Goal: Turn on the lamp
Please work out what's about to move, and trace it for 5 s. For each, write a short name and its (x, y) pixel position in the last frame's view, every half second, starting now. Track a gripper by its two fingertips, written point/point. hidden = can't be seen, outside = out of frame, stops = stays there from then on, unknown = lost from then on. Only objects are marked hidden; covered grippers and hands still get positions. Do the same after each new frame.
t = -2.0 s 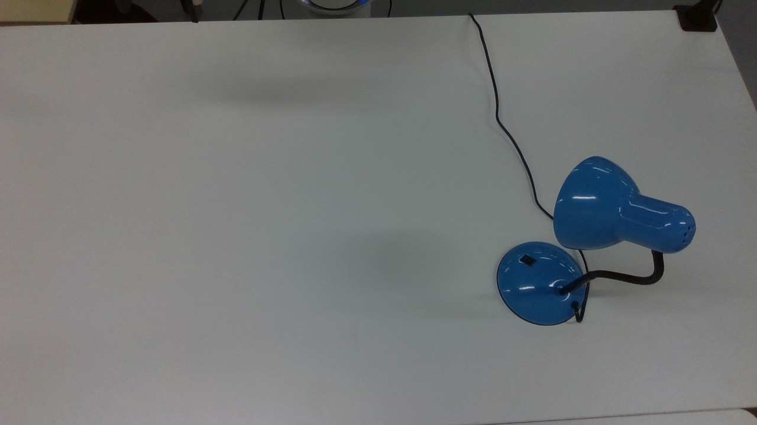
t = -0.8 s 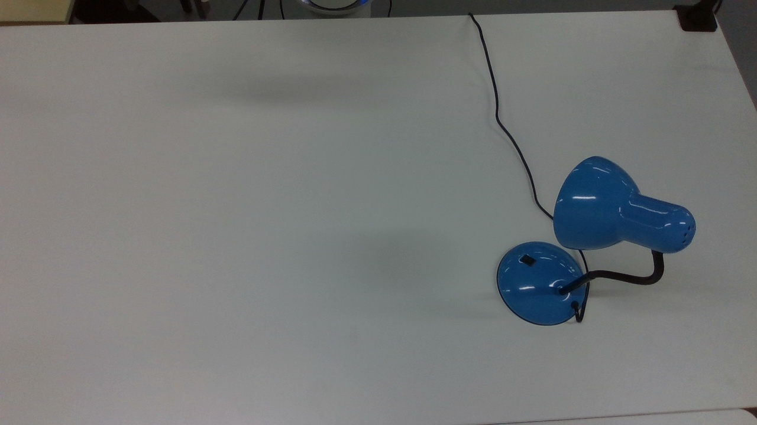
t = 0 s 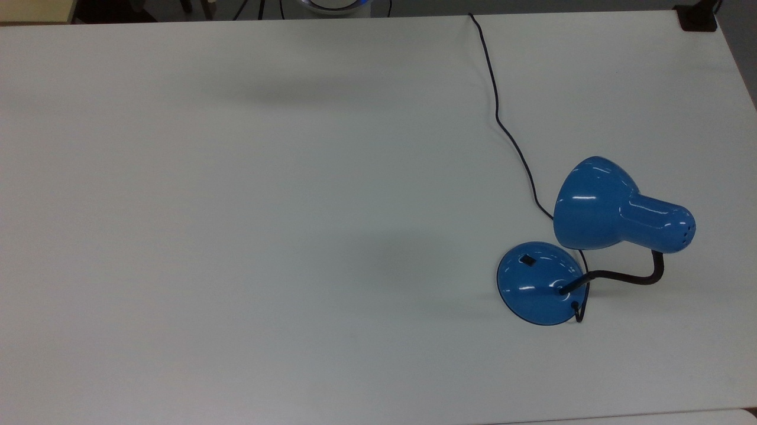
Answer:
gripper: (146, 12)/(210, 19) (147, 14)/(211, 21) (159, 18)/(224, 24) (170, 26)/(235, 32) (153, 17)/(219, 25) (158, 19)/(224, 26) (237, 38)/(259, 38) (357, 101)/(358, 100) (448, 155)/(449, 154) (500, 202)/(501, 201) (519, 242)/(520, 241)

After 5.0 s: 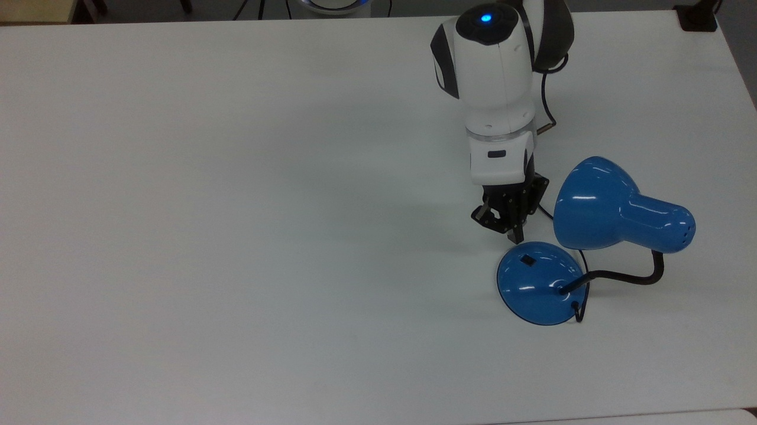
gripper: (518, 240)/(518, 239) (529, 249)/(530, 249) (539, 262)/(540, 261) (545, 267)/(546, 266) (552, 268)/(553, 267) (551, 266)/(552, 265) (544, 265)/(545, 264) stops

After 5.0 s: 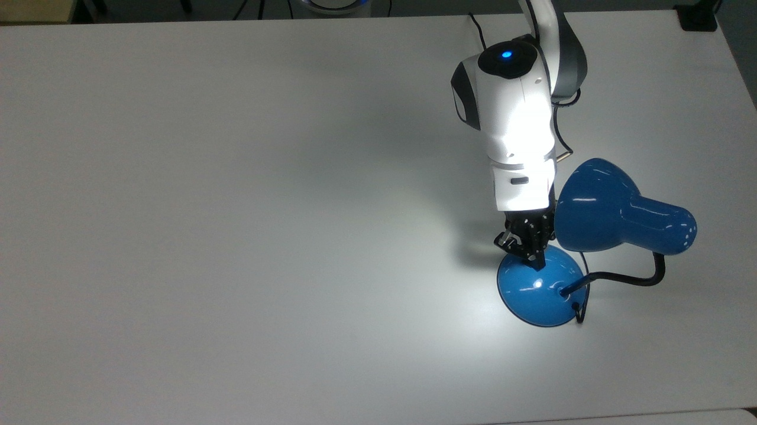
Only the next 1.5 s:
gripper: (541, 267)/(542, 267) (524, 245)/(525, 244) (441, 184)/(445, 182) (320, 99)/(337, 96)

